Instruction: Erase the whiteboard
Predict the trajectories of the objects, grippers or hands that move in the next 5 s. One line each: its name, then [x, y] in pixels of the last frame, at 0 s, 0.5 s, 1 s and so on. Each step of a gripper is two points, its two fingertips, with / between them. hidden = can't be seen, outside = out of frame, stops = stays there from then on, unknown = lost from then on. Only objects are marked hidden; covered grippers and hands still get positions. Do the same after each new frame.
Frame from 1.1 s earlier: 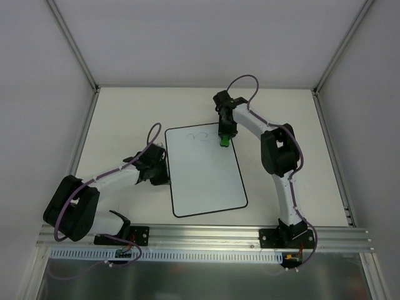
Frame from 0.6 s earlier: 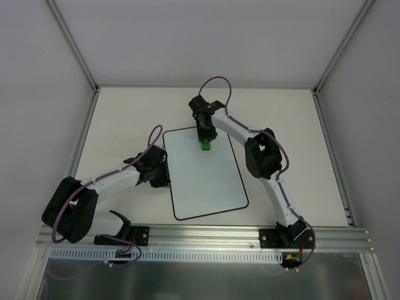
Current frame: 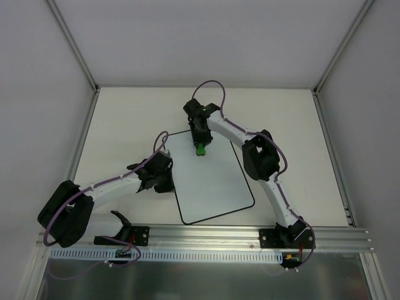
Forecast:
black-rimmed whiteboard: [207, 172] [207, 172] [207, 172] [207, 172] [207, 172] [208, 172] [215, 171] [225, 170] [228, 169] stops
green eraser: [201, 149] [223, 139] [222, 139] [221, 139] [218, 139] [204, 140] [199, 142] [208, 138] [206, 142] [212, 148] [258, 148]
robot's left gripper: [174, 191]/[175, 191] [170, 197]/[174, 197] [163, 159]/[170, 156] [162, 151]/[166, 149] [165, 150]/[165, 150] [166, 151]/[167, 151] [172, 152]/[173, 152] [182, 155]/[182, 155] [183, 156]/[183, 156] [183, 156]/[183, 156] [175, 154]/[182, 152]
robot's right gripper: [200, 147]/[204, 146] [221, 138]/[225, 138] [220, 138]/[224, 138] [219, 138]/[224, 138] [219, 138]/[223, 138] [202, 138]/[206, 138] [192, 144]/[196, 143] [212, 135]/[216, 135] [195, 143]/[200, 142] [210, 146]/[214, 146] [256, 145]/[260, 146]

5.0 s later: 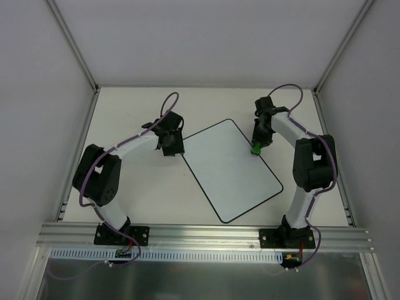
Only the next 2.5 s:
green eraser: [258, 148] [292, 147] stops
robot's left gripper: [175, 154]/[182, 152] [143, 136]/[165, 130] [131, 142]/[154, 137] [104, 136]/[130, 131] [62, 146]/[91, 139] [59, 152]/[88, 144]
robot's right gripper: [256, 145]/[261, 146] [292, 144]/[296, 146] [287, 140]/[306, 149] [320, 113]/[346, 125] [327, 137]/[360, 142] [322, 142]/[356, 146]

